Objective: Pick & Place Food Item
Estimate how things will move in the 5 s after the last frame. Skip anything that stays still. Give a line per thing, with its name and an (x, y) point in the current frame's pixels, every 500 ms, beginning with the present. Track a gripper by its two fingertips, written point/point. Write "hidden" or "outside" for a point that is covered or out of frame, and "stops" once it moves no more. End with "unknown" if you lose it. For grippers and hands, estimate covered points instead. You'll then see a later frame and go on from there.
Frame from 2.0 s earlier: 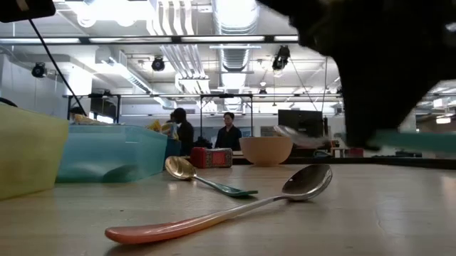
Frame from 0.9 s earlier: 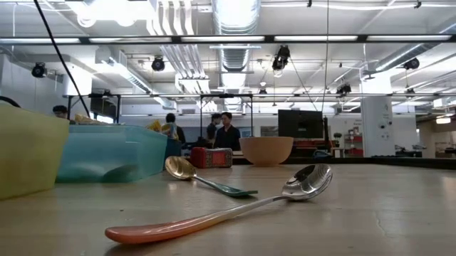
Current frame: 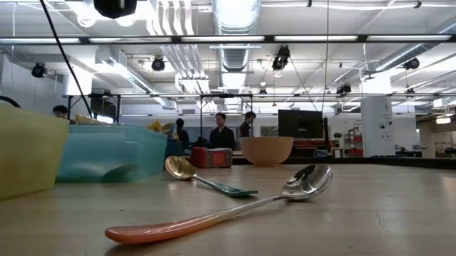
silver spoon with teal handle: hidden hidden hidden hidden (80, 40) (83, 85) (84, 112) (84, 139) (84, 161) (86, 164) (88, 166)
robot's left gripper: outside outside outside outside (106, 23)/(106, 23) (92, 87)/(92, 87) (77, 120)/(77, 120) (78, 146)/(78, 146) (84, 161)/(84, 161) (86, 161)/(84, 161) (89, 162)/(80, 161)
robot's right gripper: outside outside outside outside outside outside outside outside outside/(338, 15) (316, 2)/(349, 16) (317, 3)/(349, 17)

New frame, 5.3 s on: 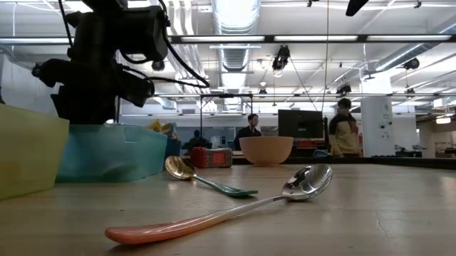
robot's left gripper: (84, 156)/(77, 155) (113, 105)/(130, 93) (186, 54)/(209, 32) (227, 42)/(245, 14) (227, 40)/(242, 9) (227, 39)/(243, 9) (226, 38)/(243, 7) (226, 38)/(243, 7) (226, 38)/(243, 7) (230, 34)/(246, 3) (258, 16)/outside
robot's right gripper: (318, 3)/(349, 17) outside/(355, 12) (448, 27)/outside outside outside outside outside outside outside outside outside

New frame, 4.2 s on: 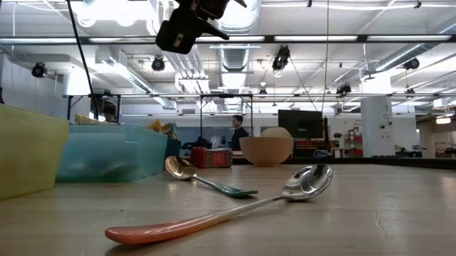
robot's left gripper: (226, 38)/(243, 7) (251, 15)/outside outside outside outside outside outside outside outside outside outside

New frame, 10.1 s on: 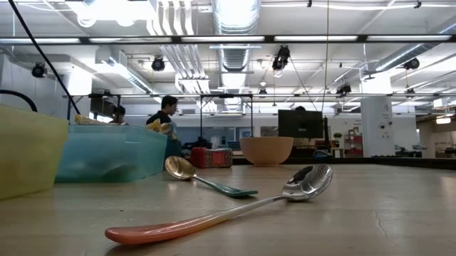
robot's right gripper: outside outside outside outside/(42, 1) outside/(51, 15) outside/(43, 8) outside/(47, 10) outside/(48, 12) outside/(44, 9) outside/(46, 11) outside

